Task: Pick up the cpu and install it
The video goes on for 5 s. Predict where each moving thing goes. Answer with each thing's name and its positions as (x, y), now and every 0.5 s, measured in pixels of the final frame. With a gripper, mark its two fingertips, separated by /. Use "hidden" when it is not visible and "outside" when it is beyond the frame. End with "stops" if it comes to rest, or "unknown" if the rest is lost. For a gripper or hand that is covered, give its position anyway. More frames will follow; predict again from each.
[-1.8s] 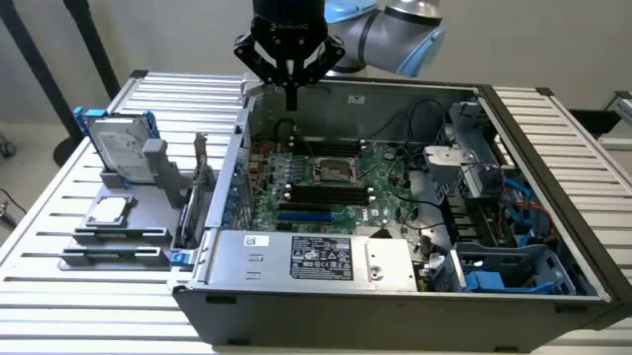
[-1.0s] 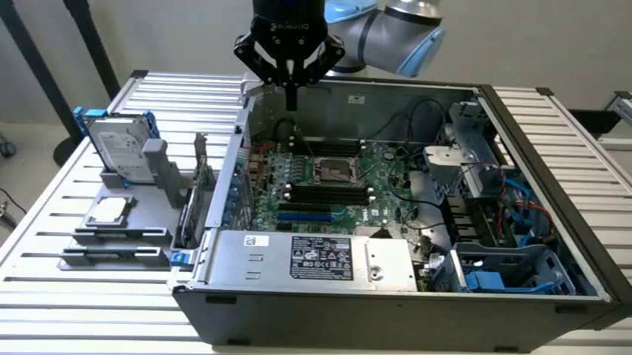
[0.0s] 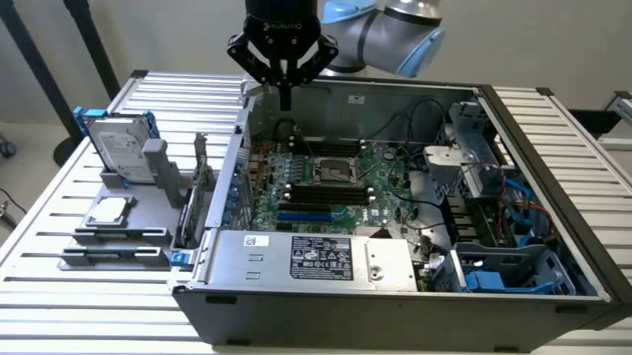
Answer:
gripper: (287, 107)/(286, 107) (270, 107)/(270, 107) (254, 106)/(253, 106) (237, 106)/(236, 106) (220, 106)/(219, 106) (204, 108)/(203, 108) (188, 110)/(187, 110) (172, 112)/(171, 112) (156, 113)/(156, 113) (140, 114)/(139, 114) (124, 115)/(123, 115)

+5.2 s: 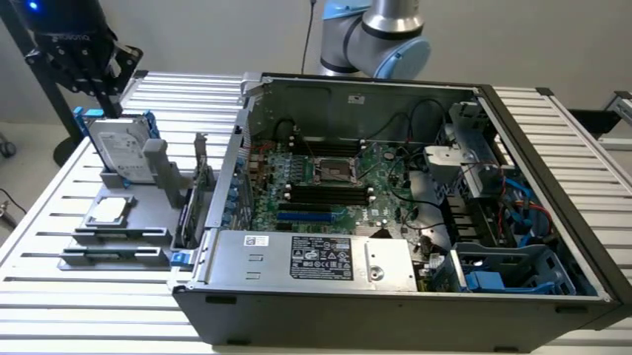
gripper: (117, 116)/(117, 116) (102, 117)/(102, 117) (87, 118)/(87, 118) (76, 119)/(75, 119) (75, 119)/(75, 119) (75, 119)/(75, 119) (76, 119)/(75, 119) (83, 119)/(67, 119) (90, 120)/(61, 120) (95, 124)/(59, 124) (97, 131)/(61, 131)

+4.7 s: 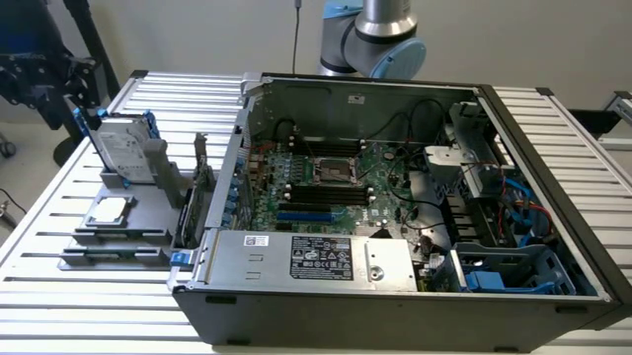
gripper: (96, 127)/(60, 127) (97, 134)/(61, 134) (97, 143)/(62, 142) (97, 151)/(62, 151) (98, 159)/(63, 158) (102, 165)/(67, 164) (105, 170)/(71, 169) (108, 175)/(75, 175) (111, 181)/(78, 180) (114, 186)/(81, 185) (118, 189)/(83, 189)

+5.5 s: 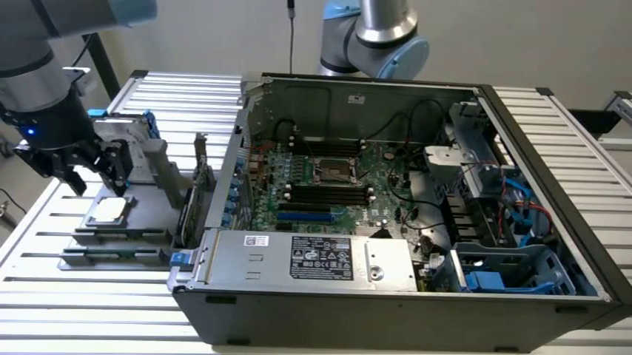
gripper: (122, 193)/(85, 192) (124, 197)/(87, 196) (122, 200)/(86, 199) (123, 203)/(87, 202) (125, 205)/(90, 205) (127, 207)/(92, 206) stops

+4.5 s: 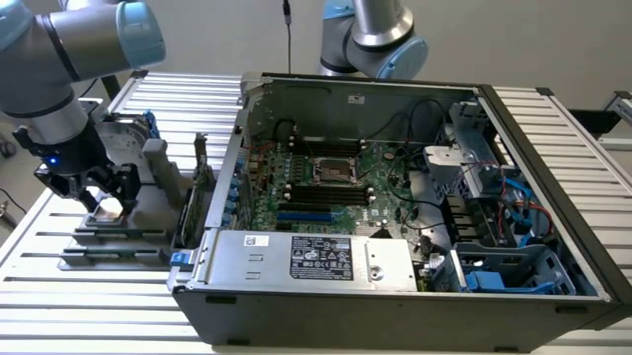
silver CPU chip: (109, 210) (109, 210) (109, 210) (109, 210) (109, 210) (109, 210) (108, 208) (107, 206) (106, 204) (104, 202) (102, 197)
gripper: (130, 210)/(96, 209) (130, 210)/(96, 209) (129, 210)/(95, 209) (129, 210)/(95, 210) (129, 210)/(95, 210) (128, 211)/(94, 210) (127, 211)/(96, 211) (126, 211)/(98, 211) (125, 210)/(97, 210) (122, 206)/(95, 206) (117, 199)/(89, 198)

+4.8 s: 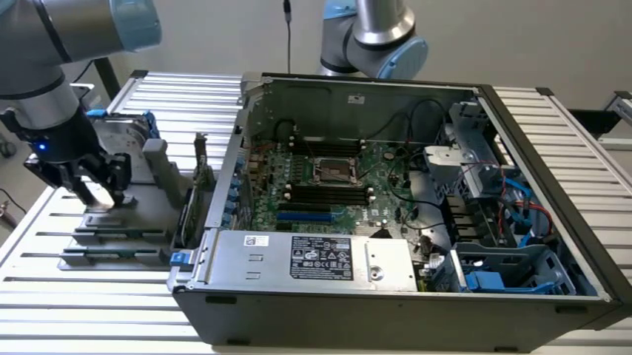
silver CPU chip: (104, 200) (99, 191) (94, 182) (97, 172) (100, 161) (103, 150) (107, 139) (117, 126) (127, 112) (138, 100) (153, 92)
gripper: (119, 202)/(91, 202) (114, 193)/(85, 193) (110, 184)/(80, 184) (108, 174)/(78, 174) (111, 164)/(79, 163) (117, 153)/(83, 152) (126, 141)/(92, 140) (137, 129)/(101, 127) (147, 116)/(111, 114) (160, 103)/(121, 101) (175, 94)/(136, 91)

